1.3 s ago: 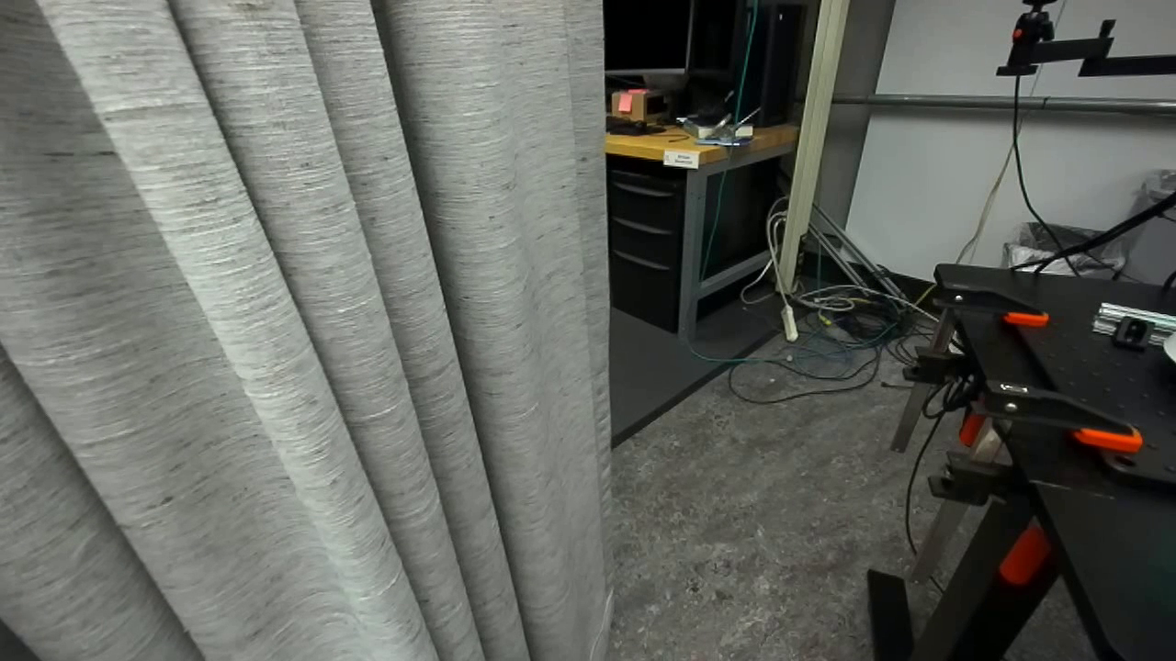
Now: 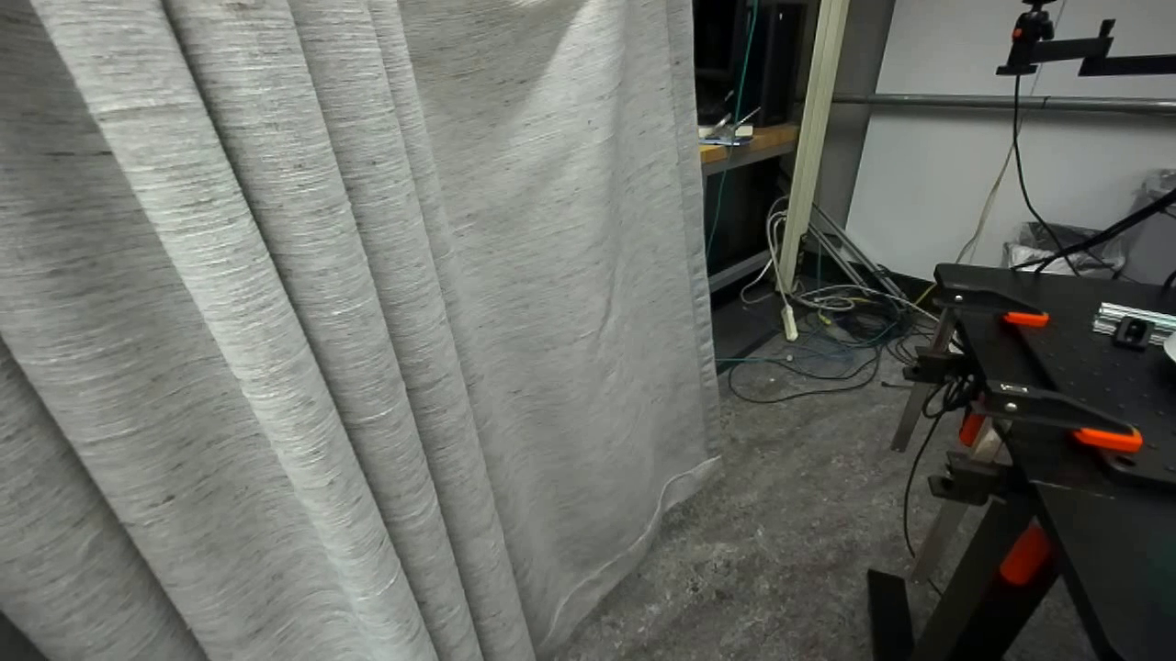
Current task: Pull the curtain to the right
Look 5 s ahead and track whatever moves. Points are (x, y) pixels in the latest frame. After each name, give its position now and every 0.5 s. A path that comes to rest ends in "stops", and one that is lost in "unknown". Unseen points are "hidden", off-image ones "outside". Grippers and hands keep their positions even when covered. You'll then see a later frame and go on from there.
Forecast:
light gray curtain: (346, 318) (361, 312) (376, 309) (392, 307) (403, 305) (412, 305) (417, 305) (420, 306) stops

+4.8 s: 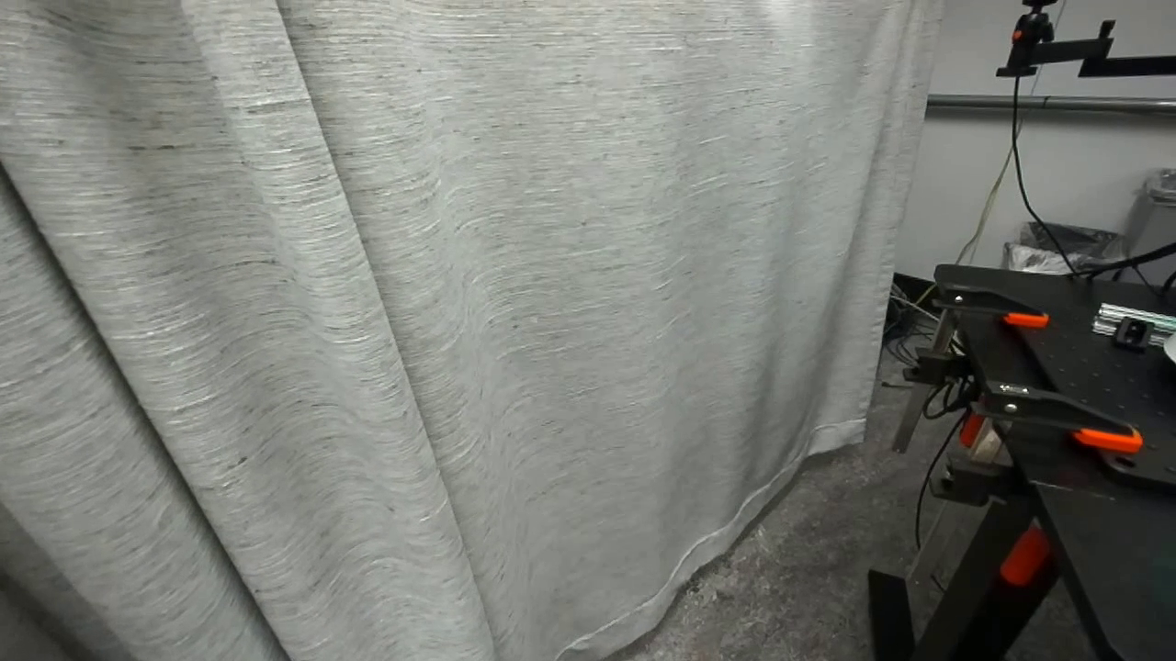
light gray curtain: (428, 305) (425, 307) (421, 309) (415, 310) (410, 310) stops

